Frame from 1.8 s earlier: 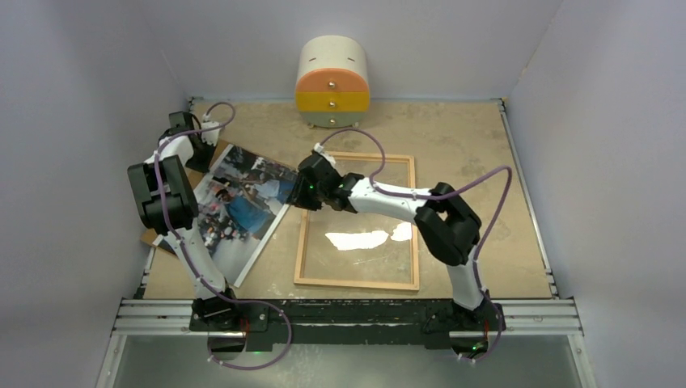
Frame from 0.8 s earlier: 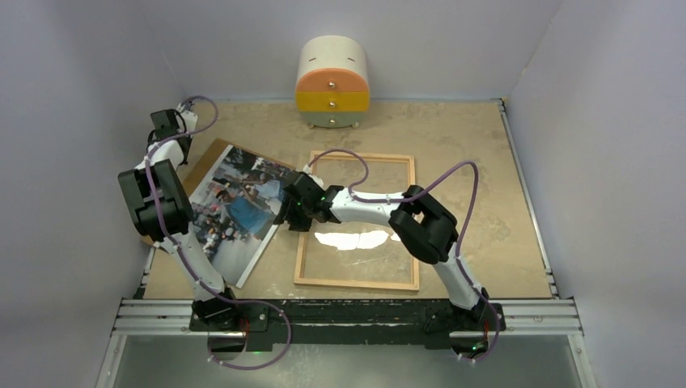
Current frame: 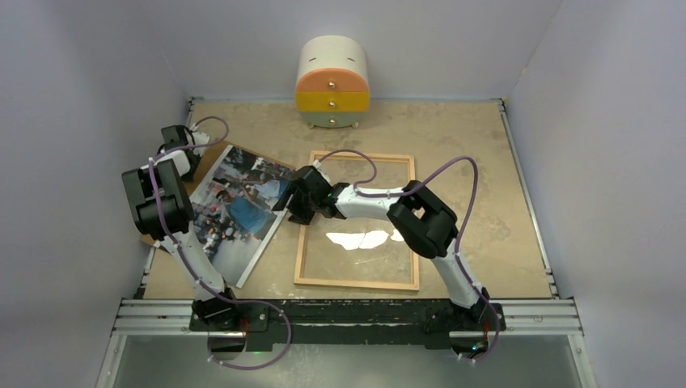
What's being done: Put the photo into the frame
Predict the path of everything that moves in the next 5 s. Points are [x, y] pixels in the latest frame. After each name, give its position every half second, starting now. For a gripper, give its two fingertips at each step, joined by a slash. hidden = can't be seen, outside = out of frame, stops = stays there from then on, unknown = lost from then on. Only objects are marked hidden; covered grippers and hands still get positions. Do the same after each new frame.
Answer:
printed photo: [233, 210] [233, 210] [232, 210] [228, 211] [224, 211] [218, 212] [216, 211] [217, 212] [236, 205] [327, 165] [427, 140]
brown backing board: [224, 207] [224, 207] [224, 207] [224, 207] [224, 207] [224, 207] [224, 207] [224, 207] [242, 221] [247, 224] [248, 225]
robot's left gripper: [180, 178]/[182, 179] [182, 182]/[184, 183] [182, 182]/[184, 184] [182, 183]/[184, 184] [182, 183]/[184, 184] [182, 183]/[184, 184] [182, 183]/[184, 184] [183, 183]/[184, 184] [177, 181]/[198, 194] [185, 187]/[209, 199] [193, 187]/[216, 199]
robot's right gripper: [277, 208]/[291, 217] [284, 197]/[294, 205] [288, 194]/[293, 199] [285, 191]/[289, 195] [274, 185]/[280, 190] [268, 189]/[273, 194] [257, 184]/[262, 189] [255, 196]/[259, 200] [266, 180]/[266, 180] [348, 129]/[348, 129] [455, 107]/[455, 107]

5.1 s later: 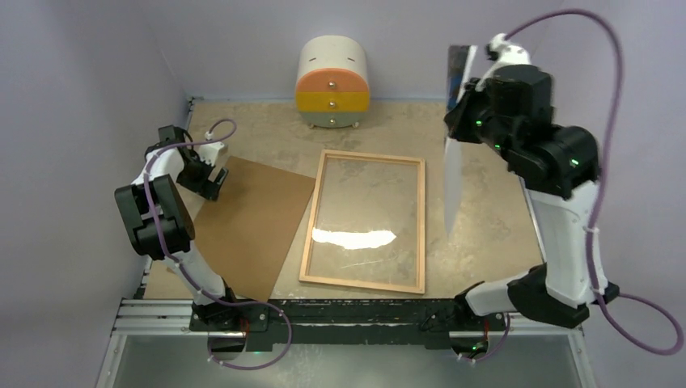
printed photo: [456, 135] [416, 221] [381, 227] [377, 226] [374, 226] [372, 225] [370, 223] [368, 222] [368, 222] [376, 220] [385, 218]
wooden picture frame: [367, 221] [367, 221] [367, 221] [367, 221] [367, 221] [367, 221] [367, 221] [367, 221] [367, 221] [375, 220] [383, 217]
robot's left gripper: [193, 186]/[216, 198] [195, 185]/[219, 197] [193, 185]/[218, 198] [193, 186]/[217, 199] [193, 187]/[217, 201] [192, 187]/[217, 202] [191, 187]/[216, 202] [190, 188]/[215, 202] [186, 189]/[211, 203] [170, 186]/[198, 199] [169, 194]/[196, 207]
robot's right gripper: [443, 116]/[443, 116] [376, 195]/[376, 195] [357, 180]/[357, 180] [359, 175]/[359, 175] [359, 175]/[359, 175] [349, 180]/[353, 182] [337, 175]/[365, 187] [317, 178]/[346, 187] [297, 222]/[297, 222] [315, 224]/[315, 224] [291, 219]/[320, 223]

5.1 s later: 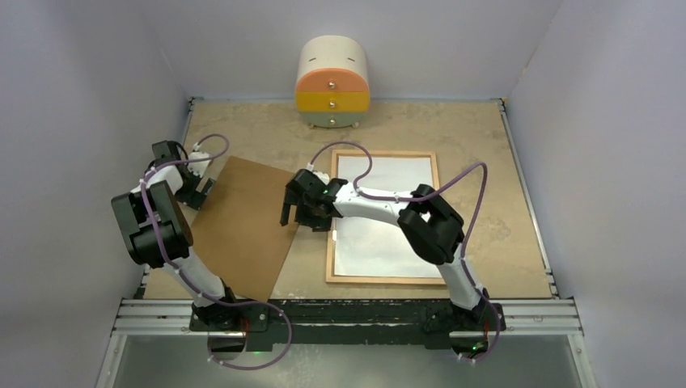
brown backing board: [248, 225] [244, 225] [243, 225] [236, 216] [240, 214] [262, 206] [285, 167] [323, 131] [322, 149] [317, 153] [310, 157]
robot's left gripper: [170, 194]/[196, 207] [177, 197]/[199, 210] [184, 200]/[199, 210] [191, 203]/[198, 208] [196, 203]/[202, 208] [212, 195]/[228, 209] [218, 130]/[233, 172] [234, 141]/[246, 187] [239, 146]/[248, 184] [247, 154]/[251, 172] [252, 169]/[252, 171]
robot's right gripper: [285, 223]/[314, 228] [270, 221]/[294, 232] [272, 216]/[289, 231] [266, 198]/[277, 212] [263, 197]/[273, 209] [279, 205]/[279, 205] [311, 160]/[311, 160] [360, 128]/[360, 128] [353, 145]/[353, 145] [345, 152]/[345, 152] [340, 153]/[340, 153]

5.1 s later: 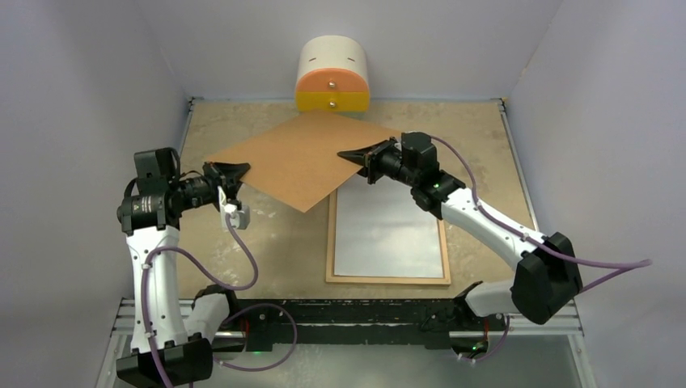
brown backing board: [308, 159] [306, 161] [303, 166] [298, 172] [293, 173] [285, 173] [297, 173] [329, 188] [338, 209] [331, 206] [324, 204]
robot's left gripper: [251, 167]/[251, 169] [247, 154]/[247, 157] [249, 167]/[249, 169] [250, 167]/[250, 169] [248, 166]/[248, 169] [246, 150]/[247, 171] [209, 77]/[239, 111] [194, 63]/[230, 90] [204, 123]/[231, 139] [221, 147]/[248, 164] [233, 151]/[258, 169]
robot's right gripper: [339, 155]/[339, 155] [342, 149]/[360, 162] [367, 183]/[381, 149] [347, 206]/[352, 171] [335, 194]/[338, 175] [329, 180]/[329, 180] [312, 174]/[312, 174] [354, 147]/[354, 147] [366, 173]/[366, 173] [367, 172]/[367, 172] [361, 171]/[361, 171]

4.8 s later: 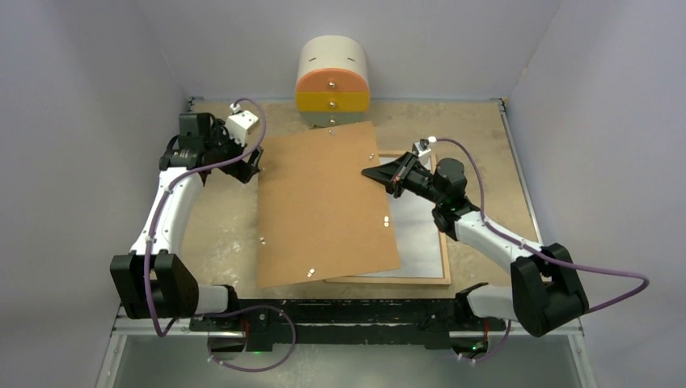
brown backing board: [325, 204] [322, 205] [329, 235] [337, 220] [337, 221] [339, 216] [344, 207] [372, 205] [388, 204] stops
robot's left gripper: [232, 151]/[258, 169] [233, 151]/[258, 173] [232, 153]/[256, 175] [237, 161]/[262, 182] [249, 166]/[272, 187] [253, 166]/[275, 188] [261, 172]/[280, 195] [261, 172]/[281, 195] [263, 174]/[282, 198] stops
robot's right gripper: [362, 171]/[362, 171] [359, 176]/[359, 176] [361, 197]/[361, 197] [375, 187]/[375, 187] [374, 189]/[374, 189] [376, 188]/[376, 188] [382, 183]/[382, 183] [400, 185]/[400, 185] [422, 173]/[422, 173] stops

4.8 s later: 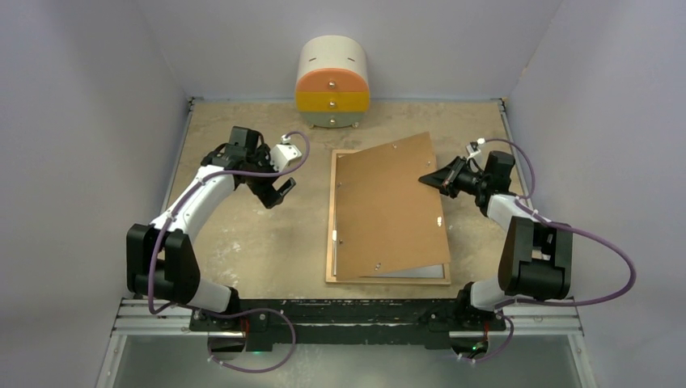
printed photo: [387, 218] [387, 218] [387, 218] [377, 219] [367, 220] [358, 221] [356, 221] [356, 221] hidden hidden hidden
wooden picture frame: [386, 217] [386, 217] [386, 217] [376, 218] [366, 220] [358, 221] stops
brown backing board: [389, 208] [390, 205] [389, 207] [378, 210] [366, 214] [357, 216] stops
robot's left gripper: [264, 177]/[282, 201] [264, 177]/[282, 201] [265, 178]/[282, 201] [265, 177]/[282, 201] [265, 179]/[282, 203] [263, 180]/[281, 204] [262, 181]/[280, 205] [262, 183]/[280, 206] [262, 183]/[279, 206] [276, 192]/[289, 207] [293, 213]/[300, 218]
robot's right gripper: [420, 178]/[420, 178] [422, 175]/[422, 175] [421, 177]/[421, 177] [419, 183]/[419, 183] [404, 184]/[404, 185] [381, 189]/[397, 202] [375, 192]/[398, 202] [379, 190]/[406, 198] [379, 190]/[406, 196] [374, 184]/[397, 193] [318, 235]/[328, 234]

